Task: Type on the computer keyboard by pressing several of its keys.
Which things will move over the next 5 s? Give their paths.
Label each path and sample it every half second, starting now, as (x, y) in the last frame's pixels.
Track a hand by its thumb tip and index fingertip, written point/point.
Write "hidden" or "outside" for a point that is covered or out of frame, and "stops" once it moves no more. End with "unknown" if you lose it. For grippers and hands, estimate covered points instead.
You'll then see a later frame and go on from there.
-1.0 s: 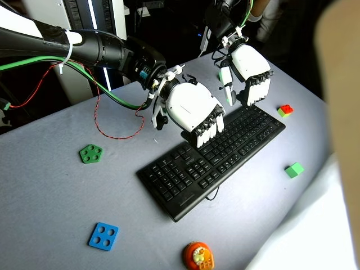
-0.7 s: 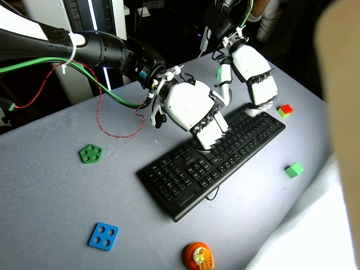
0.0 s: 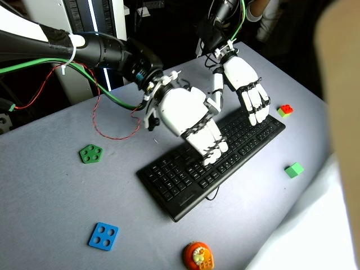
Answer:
left white robot hand: (217, 113)/(225, 150) (214, 117)/(218, 152) (215, 118)/(214, 152) (217, 117)/(213, 155) (219, 117)/(211, 157) (222, 116)/(214, 148) (223, 115)/(219, 150) (225, 106)/(220, 145) (218, 110)/(211, 152) (213, 102)/(210, 146) (213, 102)/(210, 145)
right white robot hand: (218, 110)/(254, 124) (216, 117)/(252, 130) (214, 116)/(244, 132) (217, 117)/(243, 131) (219, 117)/(243, 131) (224, 117)/(246, 130) (232, 118)/(262, 130) (236, 120)/(268, 129) (230, 123)/(264, 132) (228, 124)/(262, 130) (227, 123)/(260, 131)

